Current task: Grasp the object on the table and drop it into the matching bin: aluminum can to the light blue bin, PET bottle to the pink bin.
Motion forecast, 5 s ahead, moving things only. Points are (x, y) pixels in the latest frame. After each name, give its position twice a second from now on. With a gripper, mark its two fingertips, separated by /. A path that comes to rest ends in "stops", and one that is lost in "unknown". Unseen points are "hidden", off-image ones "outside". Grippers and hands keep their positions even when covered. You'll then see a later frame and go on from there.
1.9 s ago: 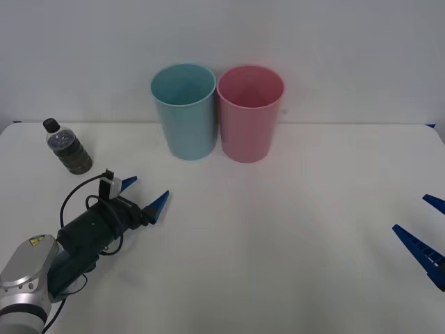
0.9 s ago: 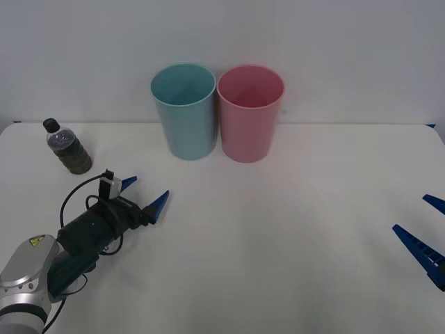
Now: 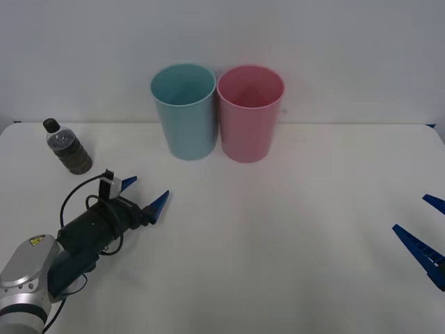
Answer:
robot's left gripper: (168, 192)/(138, 179) (172, 178)/(143, 163) (153, 176)/(123, 164) (119, 175)/(86, 171) (86, 177)/(49, 182) (77, 175)/(40, 183) (77, 163)/(39, 174) (80, 151)/(43, 160) (90, 139)/(55, 147) (89, 139)/(59, 145) (80, 142)/(72, 143)

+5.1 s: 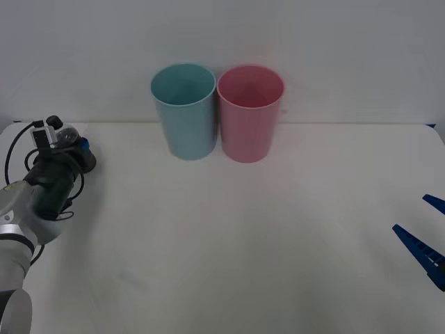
PET bottle with black cap: (72, 146) (71, 149) (60, 143) (65, 115) (105, 71) (153, 43) (212, 33) (253, 31) (266, 35) (254, 75) (243, 109)
robot's left gripper: (81, 142)/(72, 144) (82, 143)/(73, 144) (68, 139)/(58, 140) (69, 108)/(58, 108) (108, 59)/(97, 59) (167, 29)/(156, 27) (226, 28)/(215, 24) (265, 31)/(255, 27) (278, 37)/(269, 32) (287, 44)/(256, 26) (283, 46)/(248, 27)

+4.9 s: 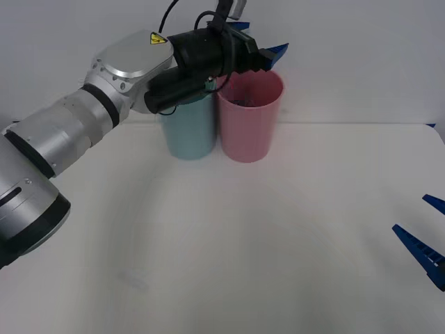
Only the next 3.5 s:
robot's left gripper: (285, 45)/(250, 26) (264, 50)/(229, 32) (214, 69)/(182, 48) (148, 104)/(118, 76) (88, 151)/(59, 117) (61, 201)/(30, 165) (50, 223)/(17, 188) (52, 227)/(18, 194)

